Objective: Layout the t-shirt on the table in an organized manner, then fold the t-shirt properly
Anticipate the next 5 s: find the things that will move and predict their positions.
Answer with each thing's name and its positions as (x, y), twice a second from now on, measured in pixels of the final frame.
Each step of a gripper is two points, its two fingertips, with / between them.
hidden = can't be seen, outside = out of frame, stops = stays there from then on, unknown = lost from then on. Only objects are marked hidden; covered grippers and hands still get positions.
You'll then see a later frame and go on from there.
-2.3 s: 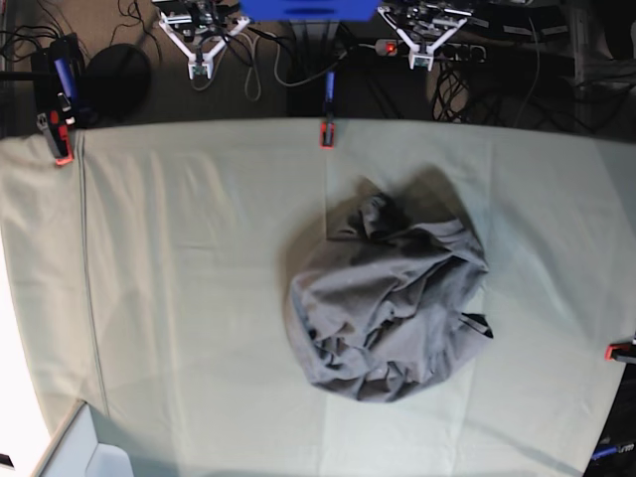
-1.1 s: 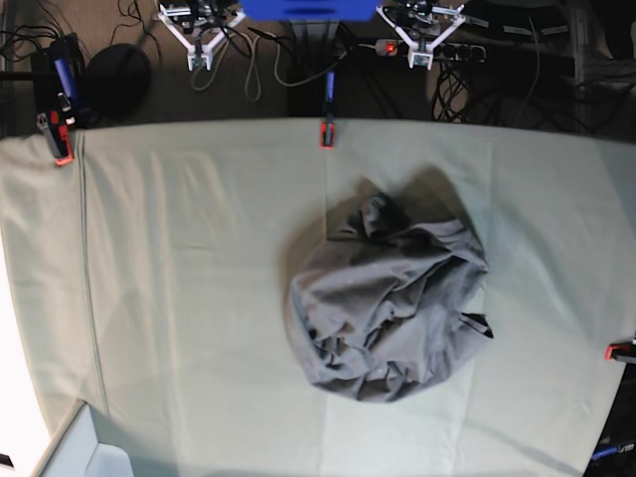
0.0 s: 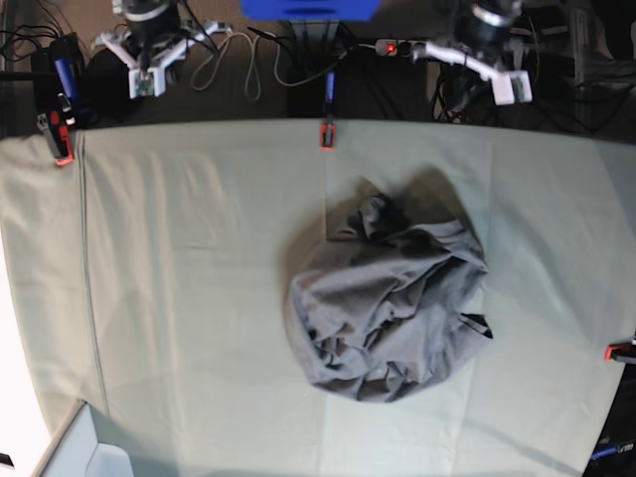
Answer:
grey t-shirt: (388, 303) (388, 303) (388, 303) (388, 303) (388, 303) (395, 321) (407, 351) (402, 342) (401, 336) (402, 335) (404, 332)
robot's left gripper: (454, 104)/(453, 104) (464, 188)/(438, 194) (469, 217)/(443, 224) (465, 230)/(440, 240) (455, 249)/(453, 250) (504, 362)/(503, 363) (514, 469)/(513, 470) (518, 425)/(497, 445) (475, 305)/(450, 324) (442, 289)/(424, 304) (461, 306)/(459, 307)
robot's right gripper: (177, 74)/(176, 74) (166, 140)/(165, 140) (172, 171)/(157, 172) (170, 176)/(154, 177) (170, 177)/(154, 178) (172, 178)/(156, 178) (171, 174)/(155, 174) (172, 179)/(156, 180) (182, 184)/(166, 184) (180, 184)/(164, 185) (180, 195)/(164, 196)

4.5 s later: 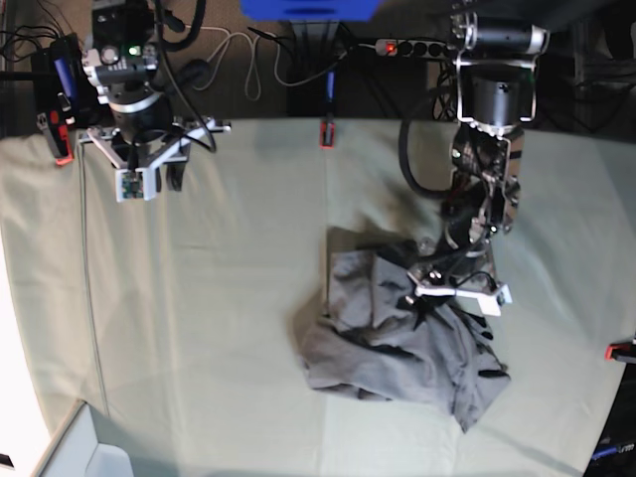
grey t-shirt: (402, 335) (404, 332) (440, 314) (476, 295) (495, 284) (492, 284) (463, 281) (434, 278) (412, 275) stops
robot's left gripper: (442, 289)/(424, 304) (461, 306)/(459, 307) outside outside outside outside outside (624, 288)/(623, 290) (587, 307)/(567, 342) (547, 222)/(525, 259) (534, 244)/(533, 245)
robot's right gripper: (180, 184)/(164, 185) (180, 195)/(164, 196) (200, 210)/(184, 211) (295, 245)/(279, 249) (364, 282)/(328, 296) (375, 264)/(352, 278) (275, 342)/(273, 343) (195, 283)/(193, 284) (194, 301)/(192, 301) (196, 298)/(194, 298) (197, 295)/(195, 295)

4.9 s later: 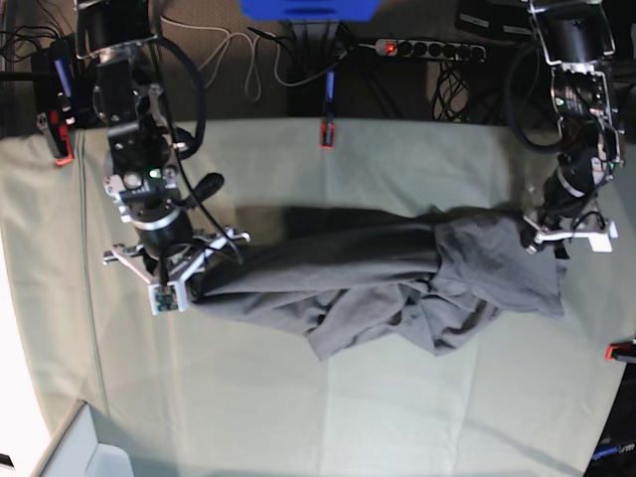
grey t-shirt: (409, 275) (405, 270) (400, 264) (411, 243) (416, 224) (408, 224) (414, 323) (402, 397) (373, 431) (367, 332) (376, 285)
robot's left gripper: (537, 236)/(529, 247) (613, 252)/(612, 253) outside outside outside outside outside outside outside (592, 222)/(592, 223) (631, 209)/(632, 210)
robot's right gripper: (196, 295)/(195, 295) (189, 275)/(187, 275) (202, 231)/(200, 232) (202, 224)/(178, 230) (322, 268)/(280, 293) (326, 270)/(293, 293) (254, 392)/(252, 393) outside (132, 474)/(130, 474) (201, 232)/(200, 232) (198, 198)/(166, 202)

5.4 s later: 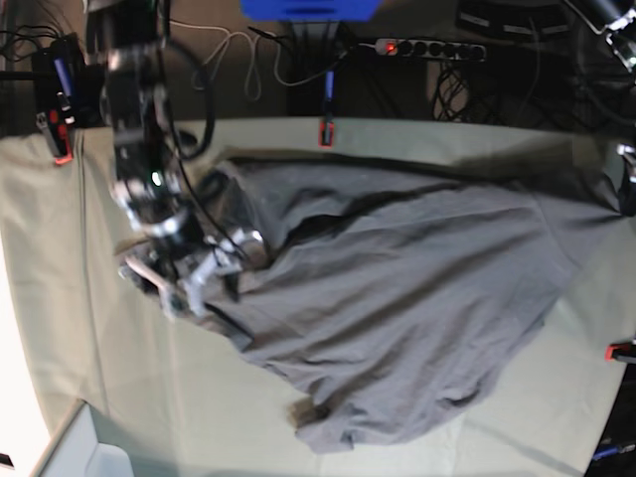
grey t-shirt: (376, 283) (376, 283) (376, 283) (377, 286) (370, 294) (312, 350) (243, 421) (267, 417) (323, 354) (338, 340) (338, 340)
robot's left gripper: (630, 208)/(630, 209) (632, 212)/(632, 213) (632, 212)/(632, 212) outside (634, 282)/(634, 283) outside outside (538, 455)/(537, 455) (618, 369)/(608, 397) (458, 227)/(447, 263) (381, 211)/(361, 245)
robot's right gripper: (233, 293)/(195, 301) (254, 266)/(221, 277) (248, 289)/(246, 290) (198, 250)/(196, 250) (160, 278)/(158, 278) (106, 437)/(104, 438) outside (137, 321)/(135, 321) (269, 233)/(267, 234) (258, 241)/(256, 242) (257, 241)/(255, 242)

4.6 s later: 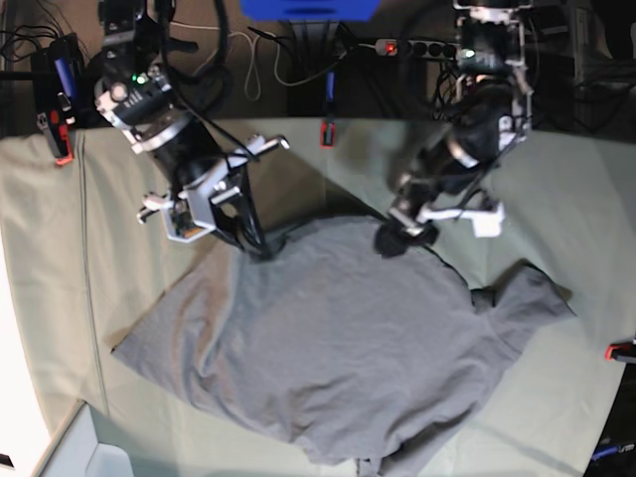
grey t-shirt: (338, 340) (338, 340) (347, 332) (396, 294) (472, 283) (499, 286) stops
robot's left gripper: (411, 214)/(393, 248) (370, 208)/(349, 241) (385, 245)/(384, 246) (556, 270)/(556, 270) outside outside (617, 191)/(625, 222) (596, 139)/(604, 170) (565, 146)/(570, 177) stops
robot's right gripper: (260, 245)/(258, 246) (257, 241)/(255, 242) (274, 219)/(272, 220) (342, 152)/(322, 169) (275, 226)/(250, 240) (300, 219)/(275, 233) (365, 259)/(336, 274) (406, 237)/(380, 251) (432, 206)/(409, 223) (444, 181)/(434, 191) (419, 237)/(417, 238)

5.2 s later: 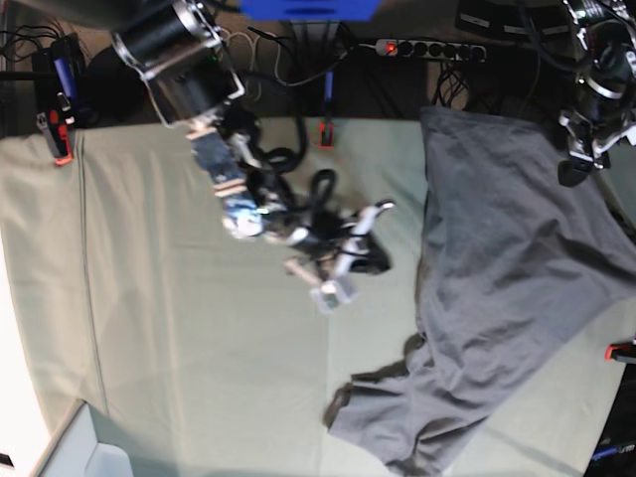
grey t-shirt: (497, 283) (497, 283) (497, 283) (497, 283) (497, 285) (484, 291) (422, 283) (436, 287) (442, 291) stops
robot's left gripper: (564, 149)/(568, 181) (457, 230)/(447, 259) (448, 283)/(413, 305) (457, 287)/(417, 299) (427, 278)/(426, 278) (408, 318)/(406, 318) (269, 257)/(267, 257) (412, 245)/(410, 244) (519, 229)/(509, 228) (517, 279)/(456, 282) (442, 294)/(388, 291)
robot's right gripper: (388, 263)/(386, 264) (304, 245)/(288, 255) (196, 260)/(178, 264) (188, 239)/(170, 242) (188, 242)/(170, 244) (199, 262)/(181, 264) (170, 261)/(152, 263) (168, 283)/(150, 283) (218, 279)/(200, 282) (231, 272)/(213, 276) (205, 254)/(187, 258)

